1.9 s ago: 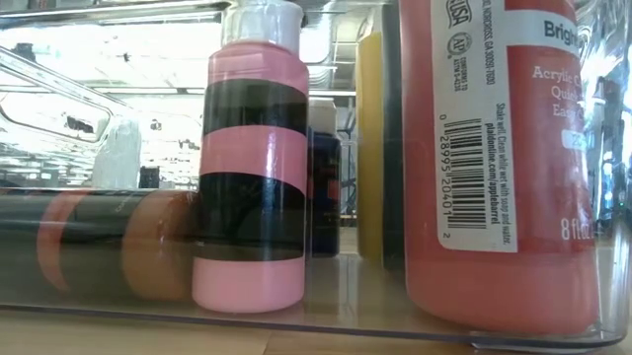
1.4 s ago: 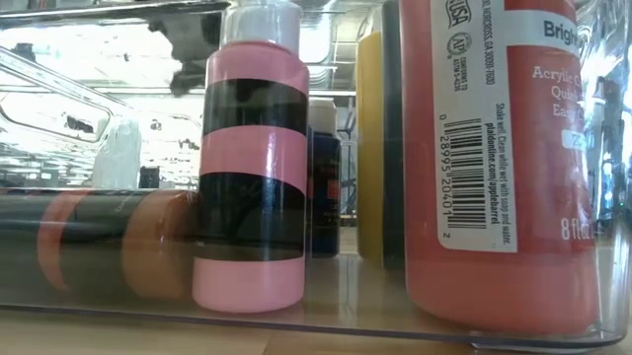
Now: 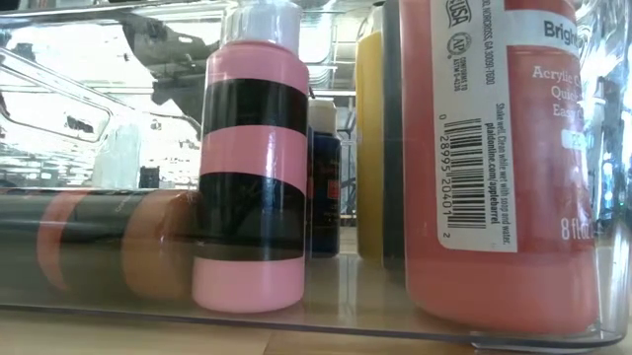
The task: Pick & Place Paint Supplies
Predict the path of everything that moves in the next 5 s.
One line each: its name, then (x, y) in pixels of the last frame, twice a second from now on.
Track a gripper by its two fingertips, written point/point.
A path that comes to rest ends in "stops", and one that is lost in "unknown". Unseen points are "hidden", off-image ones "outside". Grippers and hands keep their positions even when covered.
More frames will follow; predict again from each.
robot's left gripper: (282, 205)/(291, 202) (310, 221)/(320, 216) (314, 231)/(322, 226) (317, 233)/(324, 228) (318, 175)/(325, 168) (210, 163)/(221, 156) (185, 121)/(192, 106) (201, 78)/(201, 58) (214, 58)/(211, 35) (214, 40)/(210, 15) (215, 37)/(211, 11)
robot's right gripper: (373, 5)/(375, 32) (370, 4)/(372, 32) (369, 0)/(371, 29) (370, 1)/(372, 29) (346, 22)/(350, 51) (297, 118)/(303, 139) (267, 177)/(278, 190) (248, 173)/(260, 186) (243, 179)/(256, 191) (248, 214)/(261, 219) (249, 239)/(263, 241)

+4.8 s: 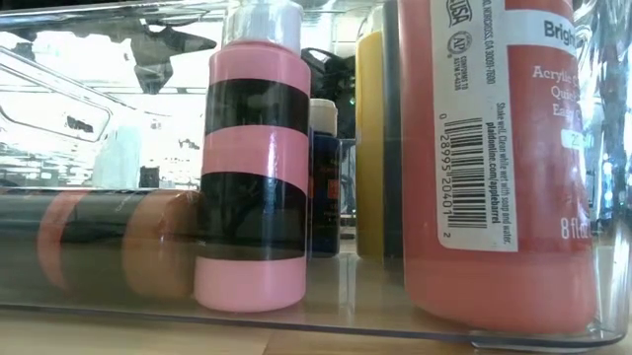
robot's left gripper: (214, 38)/(210, 13) (215, 37)/(211, 11) (215, 37)/(211, 11) (216, 39)/(213, 14) (219, 46)/(217, 22) (219, 51)/(219, 29) (218, 54)/(218, 32) (218, 55)/(219, 32) (222, 75)/(226, 56) (228, 97)/(234, 79) (228, 99)/(234, 82)
robot's right gripper: (251, 236)/(264, 238) (253, 243)/(264, 244) (257, 248)/(260, 248) (265, 246)/(265, 246) (259, 195)/(259, 195) (282, 87)/(282, 87) (347, 83)/(347, 83) (373, 95)/(373, 95) (383, 89)/(383, 89) (365, 118)/(365, 118) (363, 116)/(364, 117)

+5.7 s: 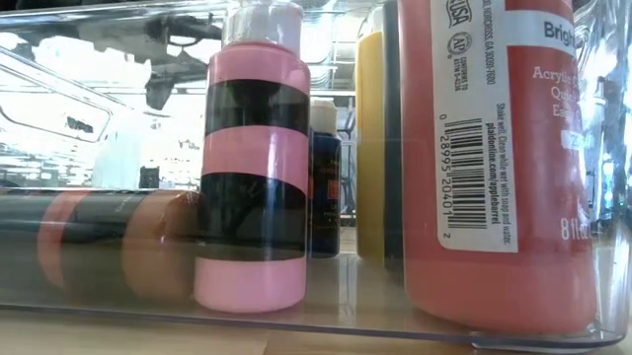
pink paint bottle with black stripes: (254, 163) (254, 163) (254, 163) (254, 163) (254, 163) (254, 163) (254, 163) (254, 163) (260, 165) (269, 168) (279, 172)
large red paint bottle: (497, 165) (497, 165) (497, 165) (497, 165) (497, 165) (497, 165) (497, 165) (497, 165) (506, 166) (522, 169) (538, 171)
robot's left gripper: (234, 71)/(238, 50) outside outside outside (267, 55)/(266, 34) (257, 134)/(259, 109) (255, 147)/(264, 120) (242, 151)/(257, 123) (220, 146)/(239, 115) (205, 140)/(225, 108) (197, 137)/(217, 103)
robot's right gripper: (379, 57)/(383, 63) outside outside outside outside (429, 61)/(431, 72) (425, 106)/(428, 121) (448, 142)/(454, 159) (425, 147)/(431, 167) (438, 140)/(442, 163) (455, 131)/(459, 156)

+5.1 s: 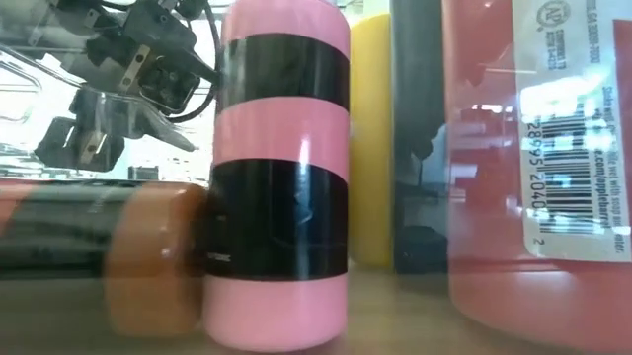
pink paint bottle with black stripes: (280, 173) (268, 176) (274, 177) (257, 177) (223, 177) (189, 177) (164, 177) (142, 177) (133, 177) stops
robot's left gripper: (196, 136)/(217, 102) (201, 129)/(220, 94) (188, 121)/(209, 84) (201, 127)/(221, 92) (201, 131)/(220, 96) (201, 131)/(220, 97) (199, 131)/(219, 96) (242, 123)/(255, 91) (267, 98)/(276, 66) (275, 102)/(284, 73) (277, 100)/(285, 71)
robot's right gripper: (452, 123)/(455, 148) (470, 109)/(470, 137) (486, 108)/(485, 138) (431, 126)/(435, 149) (404, 134)/(410, 157) (400, 129)/(405, 155) (432, 123)/(436, 152) (422, 28)/(418, 52) (470, 0)/(462, 16) (508, 26)/(497, 41) (512, 63)/(504, 74)

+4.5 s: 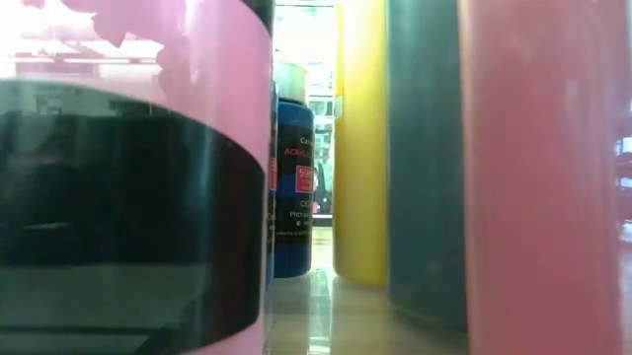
robot's left gripper: (275, 102)/(284, 73) (277, 100)/(285, 71) (277, 99)/(285, 69) (286, 95)/(293, 67) outside outside outside (145, 41)/(129, 20) (154, 80)/(140, 63) stops
robot's right gripper: (508, 26)/(497, 41) (512, 63)/(504, 74) (507, 54)/(498, 65) (490, 94)/(486, 107) stops

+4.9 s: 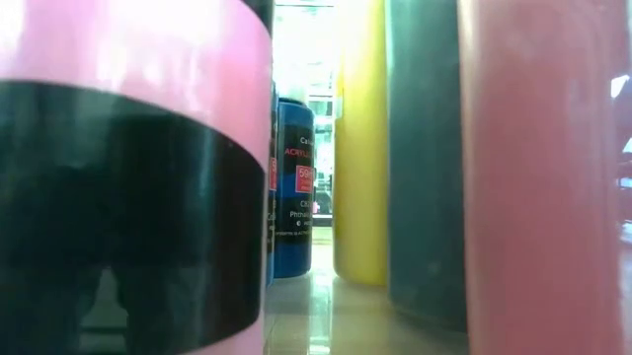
robot's left gripper: (155, 78)/(141, 60) (156, 73)/(142, 56) (156, 72)/(142, 54) (156, 71)/(142, 53) (158, 71)/(144, 53) (165, 76)/(154, 60) (166, 76)/(157, 55) (168, 74)/(160, 55) (171, 74)/(166, 60) (167, 67)/(167, 67) (166, 72)/(166, 72)

